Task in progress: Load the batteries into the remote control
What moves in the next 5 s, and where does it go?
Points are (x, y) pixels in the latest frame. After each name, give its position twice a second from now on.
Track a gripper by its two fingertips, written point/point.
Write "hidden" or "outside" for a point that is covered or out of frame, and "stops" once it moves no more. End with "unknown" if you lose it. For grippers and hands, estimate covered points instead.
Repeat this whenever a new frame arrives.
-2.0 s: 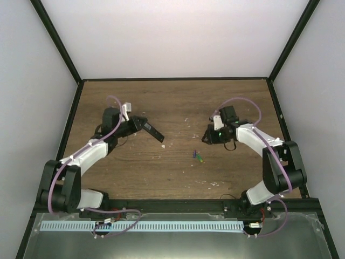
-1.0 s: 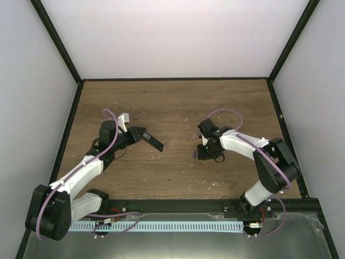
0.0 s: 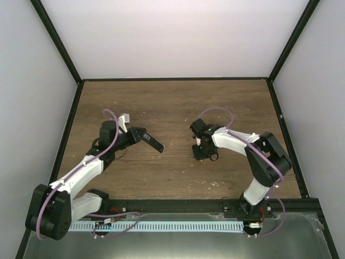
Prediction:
black remote control: (152, 141) (155, 140) (161, 138) (165, 136) (165, 137) (165, 137) (166, 137) (167, 138) stops
green battery: (199, 158) hidden hidden (174, 141) (173, 143) (173, 144) (173, 144) (173, 145) (173, 148) stops
robot's left gripper: (145, 131)/(146, 130) (148, 128)/(149, 127) (156, 125)/(157, 124) (159, 123)/(160, 123) (160, 124)/(160, 123) stops
robot's right gripper: (200, 156)/(201, 156) (191, 141)/(191, 141) (174, 134)/(175, 133) (173, 139)/(173, 139) (171, 142)/(171, 141) (172, 143)/(172, 142) (172, 145)/(174, 140) (173, 142)/(178, 131) (168, 137)/(174, 130) (169, 143)/(173, 141) (168, 144)/(171, 144)

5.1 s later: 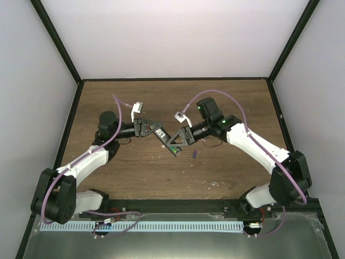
black remote control: (167, 140) (168, 140) (168, 140) (169, 141) (169, 141) (167, 138) (156, 138) stops
green battery: (173, 148) (173, 148) (173, 148) (174, 149) (175, 150) (173, 145) (163, 144) stops
robot's left gripper: (162, 125)/(162, 125) (162, 124)/(162, 124) (163, 124)/(163, 124) (163, 125)/(163, 124) (164, 125)/(164, 125) (163, 123)/(163, 123) (147, 126)/(147, 125) (146, 130)/(147, 129) (148, 129)/(148, 128) (148, 129)/(149, 128) (151, 126)/(151, 125)
robot's right gripper: (168, 144)/(171, 144) (169, 143)/(171, 143) (169, 143)/(170, 143) (170, 146)/(171, 146) (171, 148)/(172, 147) (175, 149)/(180, 146) (191, 148)/(198, 147) (194, 156)/(200, 155) (192, 156)/(196, 155) (194, 155)/(194, 155) (184, 146)/(185, 146)

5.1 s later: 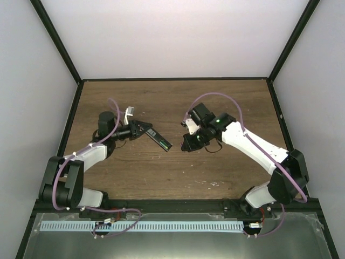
black remote control: (158, 139) (167, 147) (167, 148) (167, 148) (167, 148) (167, 148) (166, 142) (165, 137) (163, 131) stops
green battery: (164, 145) (172, 155) (171, 156) (171, 156) (171, 155) (171, 156) (171, 150) (170, 144) (168, 138) stops
purple-blue battery: hidden (176, 151) (175, 154) (174, 154) (174, 154) (174, 155) (173, 149) (172, 142) (170, 136) stops
robot's left gripper: (152, 126)/(152, 126) (164, 133)/(164, 133) (163, 135)/(163, 134) (163, 135)/(163, 134) (163, 135)/(163, 134) (163, 135)/(163, 134) (163, 133)/(164, 132) (163, 127)/(163, 126) (156, 119)/(155, 118) stops
robot's right gripper: (184, 149)/(184, 148) (178, 152)/(178, 152) (177, 156)/(178, 156) (176, 157)/(177, 156) (175, 156)/(176, 155) (174, 153)/(176, 152) (170, 141)/(178, 137) (177, 133)/(188, 131) (173, 131)/(181, 132) (171, 133)/(176, 134) (171, 134)/(175, 135)

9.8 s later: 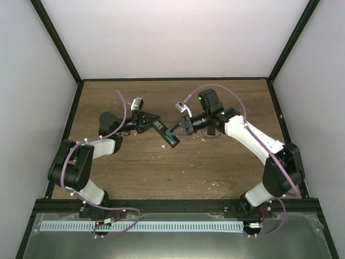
black remote control: (165, 133) (165, 132) (165, 132) (165, 132) (165, 131) (164, 131) (164, 130) (164, 130) (161, 133) (157, 134) (156, 134)
green battery: (170, 140) (170, 140) (170, 140) (170, 140) (170, 138) (169, 138) (169, 138) (169, 138) (167, 140) (163, 140) (162, 141)
purple-blue battery: (172, 139) (172, 138) (172, 138) (172, 138) (172, 137) (171, 137) (172, 137) (172, 136) (169, 138) (165, 139) (164, 139)
robot's left gripper: (160, 119)/(159, 118) (160, 118)/(159, 117) (160, 118)/(160, 117) (160, 117)/(159, 116) (159, 116)/(159, 115) (159, 116)/(159, 115) (159, 115)/(159, 114) (160, 115)/(159, 114) (156, 117)/(156, 116) (150, 122)/(151, 121) (149, 123)/(150, 122)
robot's right gripper: (168, 132)/(170, 133) (170, 137)/(172, 137) (171, 138)/(172, 138) (170, 136)/(171, 136) (169, 135)/(170, 135) (169, 136)/(170, 136) (170, 136)/(170, 136) (169, 133)/(172, 133) (193, 118)/(207, 116) (210, 131)/(224, 131) (208, 131)/(220, 131)

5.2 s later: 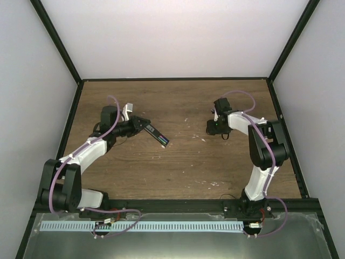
black remote control: (156, 134) (155, 136) (155, 139) (156, 145) (158, 150) stops
green battery: (162, 141) (161, 142) (160, 145) (163, 150) (165, 155) (167, 158) (167, 158) hidden hidden hidden hidden
purple-blue battery: (163, 139) (163, 140) (162, 143) (164, 148) (167, 153) (168, 155) (168, 155) hidden hidden hidden hidden
black battery cover: (211, 130) (211, 130) (211, 131) (198, 138) (184, 145) (172, 150) (169, 154) (168, 156) stops
robot's left gripper: (149, 123)/(150, 122) (148, 122)/(149, 121) (148, 127)/(149, 127) (149, 139)/(150, 138) (150, 142)/(151, 141) stops
robot's right gripper: (208, 131)/(219, 130) (207, 130)/(216, 130) (208, 133)/(214, 133) (195, 145)/(200, 143) (185, 151)/(189, 148) (174, 154)/(177, 150) (169, 158)/(172, 153) (171, 160)/(173, 156) (169, 159)/(171, 155) stops

